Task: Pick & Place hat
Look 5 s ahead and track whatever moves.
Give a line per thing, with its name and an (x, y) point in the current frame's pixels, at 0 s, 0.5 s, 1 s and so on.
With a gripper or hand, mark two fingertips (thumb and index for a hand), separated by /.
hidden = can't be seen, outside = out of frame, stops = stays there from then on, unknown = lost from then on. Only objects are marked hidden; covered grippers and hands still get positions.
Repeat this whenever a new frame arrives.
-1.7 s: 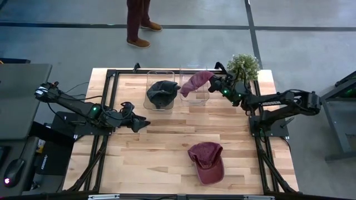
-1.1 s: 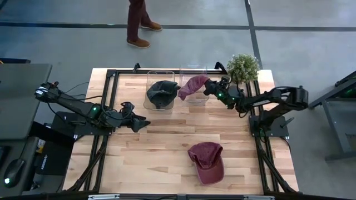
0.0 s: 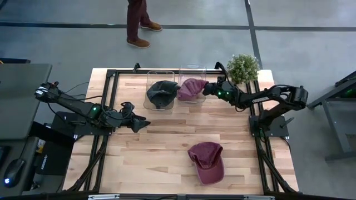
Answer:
robot's left gripper: (146, 119)/(150, 123) (146, 119)/(150, 123) (146, 119)/(150, 123) (146, 119)/(150, 123) (146, 119)/(150, 123) (146, 119)/(150, 123) (146, 119)/(150, 123) (146, 119)/(150, 123) (146, 120)/(150, 123) (146, 116)/(151, 120) (147, 108)/(151, 112)
robot's right gripper: (201, 82)/(201, 82) (201, 84)/(201, 84) (198, 87)/(201, 86) (202, 87)/(206, 84) (203, 85)/(207, 81) (203, 86)/(207, 81) (201, 89)/(205, 84) (205, 95)/(208, 88) (207, 105)/(210, 98) (215, 118)/(218, 113) (212, 133)/(215, 126)

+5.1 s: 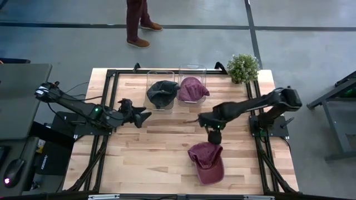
robot's right gripper: (213, 135)/(214, 128) (211, 142)/(213, 135) (212, 142)/(217, 136) (216, 147)/(221, 142) (213, 152)/(218, 149) (211, 155)/(216, 152) (212, 155)/(216, 153) (214, 154)/(214, 154) (214, 155)/(214, 155) (212, 155)/(212, 155) (212, 154)/(212, 154)

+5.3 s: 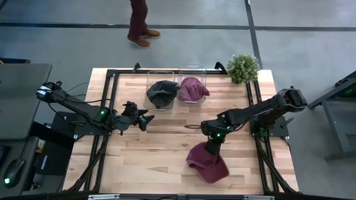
maroon cap: (207, 162) (209, 152) (206, 144) (205, 137) (206, 133) (212, 120) (208, 109) (202, 100) (195, 93) (194, 86) (193, 81)
robot's left gripper: (149, 111)/(154, 116) (149, 111)/(154, 116) (149, 111)/(154, 116) (149, 112)/(155, 117) (149, 113)/(155, 117) (149, 113)/(155, 117) (150, 113)/(155, 119) (151, 112)/(156, 121) (151, 112)/(155, 121) (151, 115)/(155, 124) (151, 117)/(155, 125)
robot's right gripper: (212, 150)/(212, 150) (215, 143)/(215, 143) (216, 137)/(216, 137) (215, 131)/(215, 131) (214, 125)/(214, 125) (222, 112)/(222, 112) (222, 99)/(222, 99) (216, 88)/(216, 88) (204, 80)/(204, 80) (205, 71)/(205, 71) (207, 67)/(207, 67)

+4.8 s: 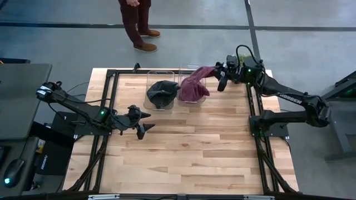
maroon cap: (194, 82) (191, 79) (188, 78) (187, 79) (188, 79) (190, 77) (192, 73) (192, 77) (191, 75) (190, 75) (188, 75)
person's hand: (139, 4)/(136, 6) (145, 3)/(142, 6) (149, 2)/(146, 4) (149, 0)/(146, 2) (148, 0)/(145, 1) (147, 0)/(144, 2) (149, 1)/(146, 3) (150, 1)/(147, 3) outside outside outside
robot's right gripper: (207, 68)/(207, 68) (202, 66)/(202, 66) (200, 63)/(200, 63) (197, 66)/(197, 66) (197, 70)/(197, 70) (203, 71)/(203, 71) (204, 67)/(204, 67) (203, 72)/(203, 72) (202, 69)/(202, 69) stops

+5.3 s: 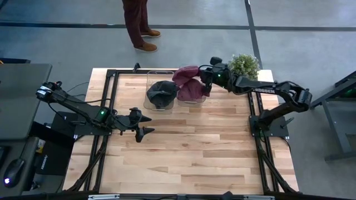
maroon cap: (187, 76) (187, 79) (189, 81) (192, 83) (192, 83) stops
person's hand: outside outside (137, 0)/(134, 2) outside (149, 2)/(146, 4) (187, 19)/(184, 22) (183, 21)/(179, 24) (179, 7)/(176, 11) (175, 3)/(172, 7) outside outside
robot's right gripper: (199, 70)/(199, 70) (196, 76)/(196, 76) (198, 80)/(198, 80) (202, 84)/(202, 84) (202, 88)/(202, 87) (202, 89)/(203, 83) (199, 86)/(200, 79) (192, 83)/(192, 76) (183, 90)/(182, 83) (183, 92)/(182, 86) (182, 89)/(182, 84)

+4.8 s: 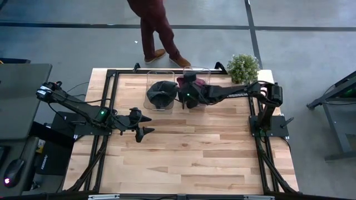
person's hand: outside outside outside outside outside outside outside (204, 19)/(201, 23) (209, 7)/(207, 10) outside outside
robot's right gripper: (183, 90)/(183, 84) (181, 89)/(181, 87) (182, 93)/(182, 93) (182, 88)/(182, 87) (186, 85)/(187, 78) (185, 85)/(186, 77) (185, 86)/(186, 78) (190, 83)/(191, 78) (192, 84)/(192, 83) (191, 88)/(191, 87) (194, 88)/(194, 87)

